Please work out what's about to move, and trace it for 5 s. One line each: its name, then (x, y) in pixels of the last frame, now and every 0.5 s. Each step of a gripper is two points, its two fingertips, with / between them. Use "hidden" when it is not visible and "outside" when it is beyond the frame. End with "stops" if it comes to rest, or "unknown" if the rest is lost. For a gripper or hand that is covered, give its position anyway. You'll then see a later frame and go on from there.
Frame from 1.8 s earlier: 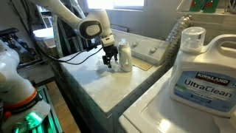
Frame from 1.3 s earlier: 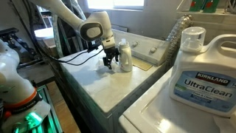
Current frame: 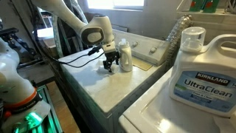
white bottle cap: (112, 66) (111, 66) (109, 66) (106, 61) (106, 49) (110, 39) (116, 29) (121, 27) (122, 28) (122, 31) (122, 33)
gripper: (111, 72)/(117, 65) (112, 72)/(116, 68) (111, 73)/(115, 69) (109, 67)/(113, 66) (110, 45)/(115, 48) (113, 39)/(118, 42) (118, 23)/(123, 28) (123, 23)/(128, 26) (123, 21)/(128, 25) (122, 28)/(127, 29) (122, 29)/(127, 29)

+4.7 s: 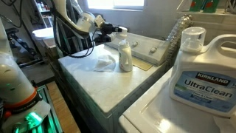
white bottle cap: (122, 33) (122, 34) (123, 34) (123, 35) (123, 36) (123, 37) (124, 39) (124, 40) stops
gripper: (122, 30)/(127, 30) (122, 30)/(127, 30) (122, 31)/(127, 30) (122, 31)/(127, 30) (122, 32)/(127, 30) (123, 35)/(127, 33) (123, 36)/(128, 34) (123, 36)/(128, 34) (123, 39)/(128, 37) (121, 39)/(128, 36) (122, 31)/(129, 28)

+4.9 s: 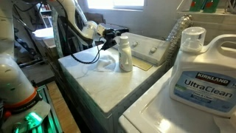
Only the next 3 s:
gripper: (121, 33)/(128, 30) (121, 26)/(129, 24) (121, 20)/(126, 20) (121, 18)/(124, 19) (116, 21)/(120, 19) (112, 20)/(117, 18) (107, 7)/(114, 11)

